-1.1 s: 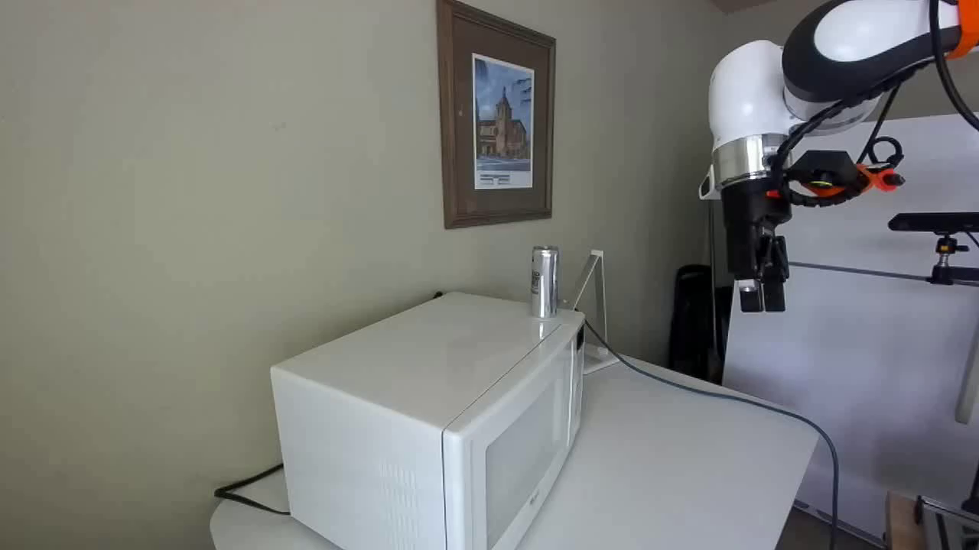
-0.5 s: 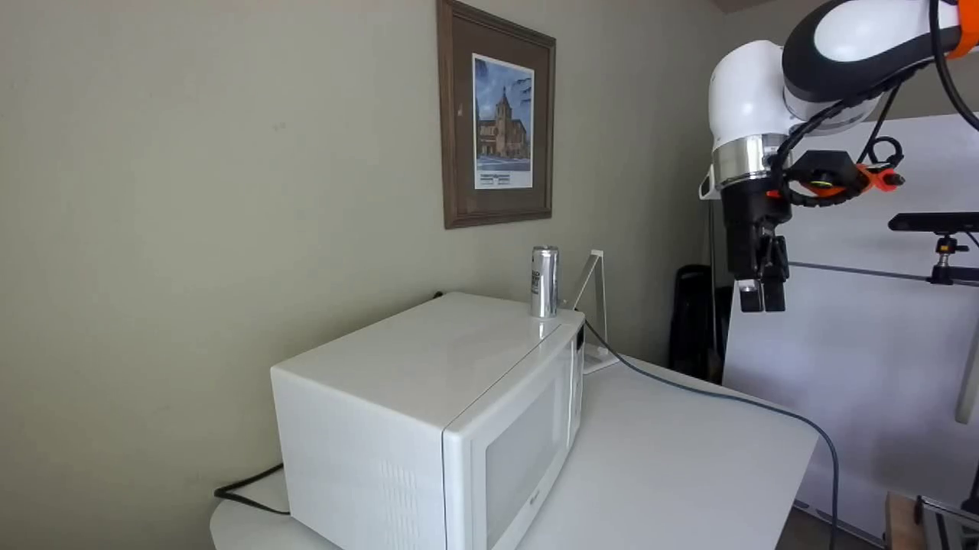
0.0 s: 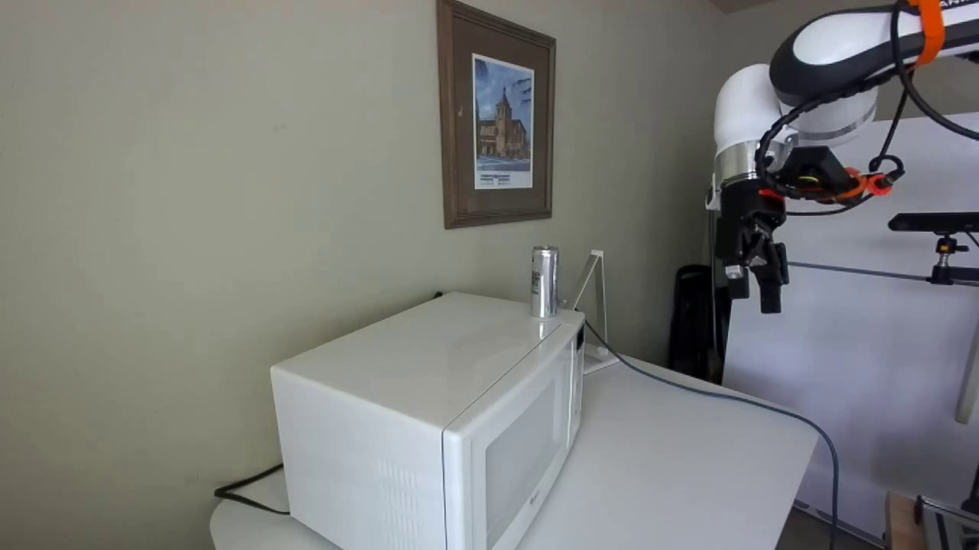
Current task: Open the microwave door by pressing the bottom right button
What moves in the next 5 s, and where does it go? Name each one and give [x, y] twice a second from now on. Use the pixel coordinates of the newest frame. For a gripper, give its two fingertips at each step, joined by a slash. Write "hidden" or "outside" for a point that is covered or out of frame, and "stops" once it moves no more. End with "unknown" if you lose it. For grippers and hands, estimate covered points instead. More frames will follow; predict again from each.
gripper: [770, 315]/[739, 302] [744, 367]/[713, 345] [698, 375]/[689, 364] [687, 385]/[687, 385] [684, 385]/[684, 385] [661, 401]/[661, 401] [636, 421]/[636, 421] [614, 429]/[614, 429] [614, 429]/[613, 429] [604, 424]/[604, 424] [594, 428]/[594, 428]

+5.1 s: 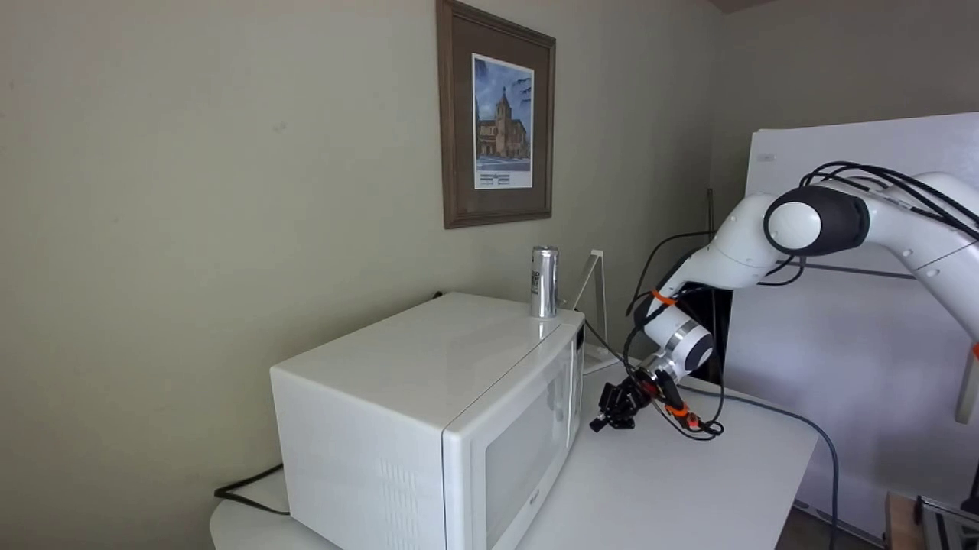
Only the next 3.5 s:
white microwave door: [522, 445] [522, 445] [522, 445] [522, 445] [528, 448] [557, 467] [601, 501] [636, 539]
gripper: [593, 429]/[593, 429] [586, 427]/[586, 427] [581, 426]/[581, 426] [580, 426]/[580, 425] [578, 426]/[577, 426] [575, 427]/[575, 426] [591, 446]/[591, 445] [624, 432]/[619, 426]

